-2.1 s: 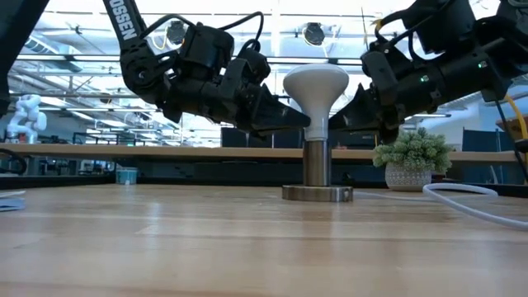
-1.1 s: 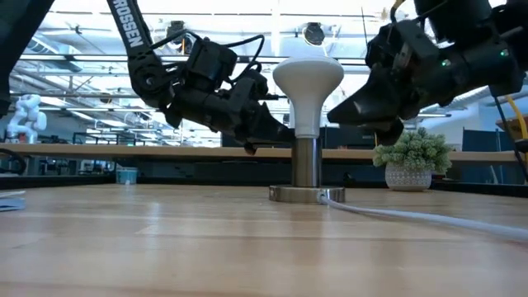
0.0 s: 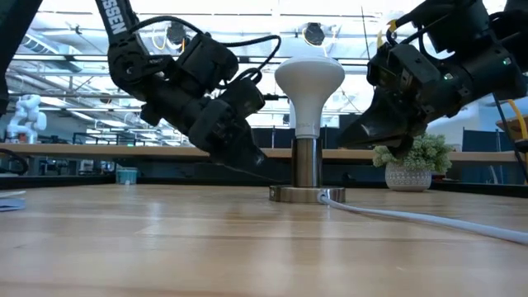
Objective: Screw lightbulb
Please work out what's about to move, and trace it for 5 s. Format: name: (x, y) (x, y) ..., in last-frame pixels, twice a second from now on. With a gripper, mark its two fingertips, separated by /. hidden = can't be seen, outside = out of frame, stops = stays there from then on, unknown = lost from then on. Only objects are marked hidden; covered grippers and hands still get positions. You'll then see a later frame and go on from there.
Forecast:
white lightbulb: (309, 99) (315, 99) (321, 100) (320, 101) (320, 103) (315, 106) (304, 112) stops
metal lamp base with white cord: (307, 173) (313, 173) (318, 173) (317, 173) (317, 173) (312, 173) (302, 173) stops
robot's left gripper: (279, 178)/(279, 178) (289, 190)/(289, 190) (288, 191)/(288, 191) (289, 189)/(289, 189) (294, 183)/(294, 183) (293, 183)/(293, 183) (283, 179)/(283, 179) (284, 178)/(284, 178) (285, 179)/(285, 179) (285, 180)/(285, 180) (287, 164)/(287, 164)
robot's right gripper: (338, 141)/(338, 141) (338, 138)/(339, 145) (327, 124)/(328, 132) (323, 114)/(324, 121) (323, 116)/(324, 121) (331, 119)/(330, 121) (341, 139)/(341, 139) (331, 134)/(331, 134) (321, 129)/(321, 129) (309, 133)/(309, 133) (330, 140)/(330, 140)

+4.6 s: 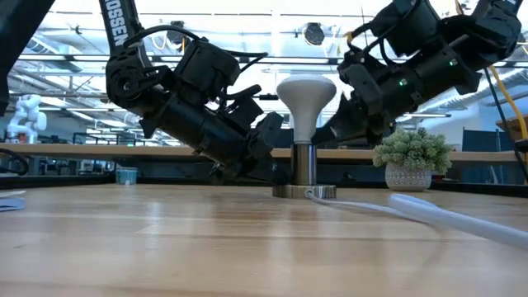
robot's left gripper: (285, 180)/(285, 180) (287, 155)/(287, 155) (279, 139)/(279, 139) (283, 171)/(283, 171) (285, 171)/(285, 171) (295, 141)/(295, 141) (305, 125)/(305, 125) (301, 134)/(301, 134) (297, 141)/(297, 141) (296, 141)/(296, 141) (293, 133)/(293, 133)
robot's right gripper: (313, 139)/(313, 139) (330, 131)/(330, 131) (343, 120)/(343, 120) (317, 118)/(317, 118) (320, 133)/(320, 133) (337, 133)/(337, 133) (336, 135)/(336, 135) (318, 137)/(318, 137) (314, 137)/(314, 137) (318, 142)/(318, 142) (320, 136)/(320, 136)

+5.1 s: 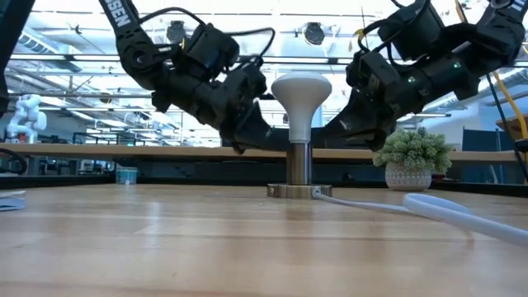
white lightbulb: (301, 109) (303, 110) (306, 108) (307, 109) (314, 108) (356, 113) (436, 129) (526, 147) (526, 147) (526, 173) (526, 158)
metal lamp base with white cord: (299, 173) (301, 173) (304, 173) (305, 173) (310, 173) stops
robot's left gripper: (287, 146)/(287, 146) (281, 131)/(281, 131) (293, 129)/(293, 129) (295, 126)/(295, 126) (296, 127)/(296, 127) (297, 126)/(297, 126) (293, 123)/(293, 123) (238, 60)/(238, 60) (167, 56)/(167, 56) (148, 58)/(148, 58) (126, 40)/(126, 40)
robot's right gripper: (320, 135)/(320, 135) (322, 128)/(322, 128) (318, 125)/(318, 125) (317, 125)/(317, 125) (319, 131)/(319, 131) (321, 129)/(321, 129) (349, 132)/(349, 132) (378, 125)/(378, 125) (386, 127)/(386, 127) (389, 127)/(389, 127) (392, 126)/(392, 126)

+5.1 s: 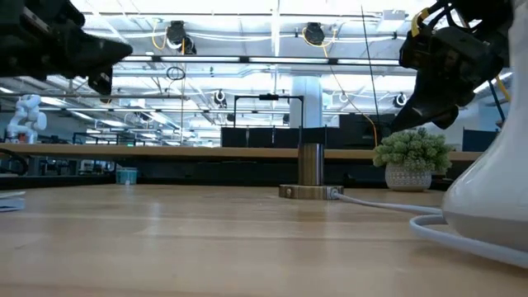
white lightbulb: (526, 153) (526, 173) (526, 162) stops
robot's left gripper: (127, 49)/(127, 49) (141, 79)/(141, 79) stops
robot's right gripper: (392, 126)/(392, 126) (394, 128)/(394, 128) (394, 128)/(394, 128) (395, 103)/(395, 103) (424, 99)/(424, 99) (432, 74)/(432, 74) (449, 55)/(449, 55) stops

